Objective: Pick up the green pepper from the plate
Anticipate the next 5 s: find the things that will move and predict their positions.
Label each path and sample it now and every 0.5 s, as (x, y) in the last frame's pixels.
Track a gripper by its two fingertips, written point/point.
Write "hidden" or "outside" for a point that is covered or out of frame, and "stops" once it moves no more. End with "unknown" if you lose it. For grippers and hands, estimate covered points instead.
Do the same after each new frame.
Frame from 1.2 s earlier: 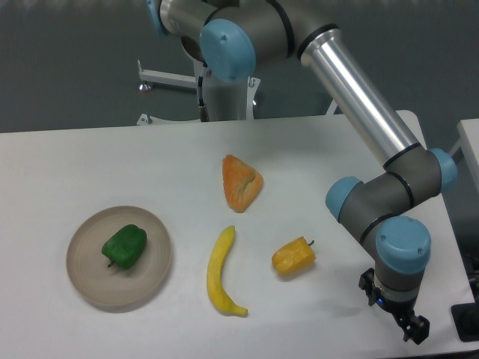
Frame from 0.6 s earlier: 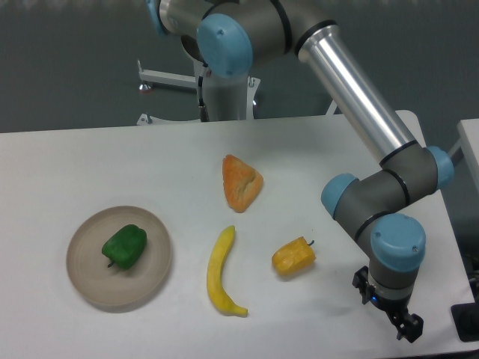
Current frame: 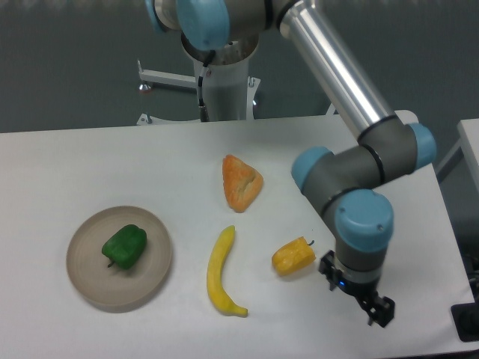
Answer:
gripper: (372, 321)/(335, 288) (298, 301)/(260, 271) (215, 273)/(177, 246) (182, 259)/(145, 237) (174, 244)/(138, 224) (170, 243)/(132, 226) (153, 243)/(116, 225) (150, 245)/(113, 227) (145, 246)/(109, 228) (143, 247)/(110, 230) (133, 245)/(118, 236)

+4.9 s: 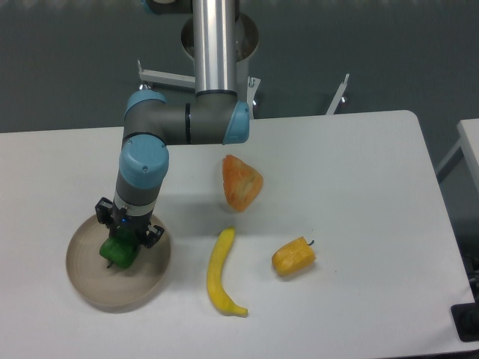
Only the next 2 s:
green pepper: (121, 248) (121, 248) (172, 247) (252, 243) (290, 240)
gripper: (135, 245)/(117, 236) (132, 244)/(119, 237) (181, 245)/(168, 238) (273, 236)/(261, 227) unknown

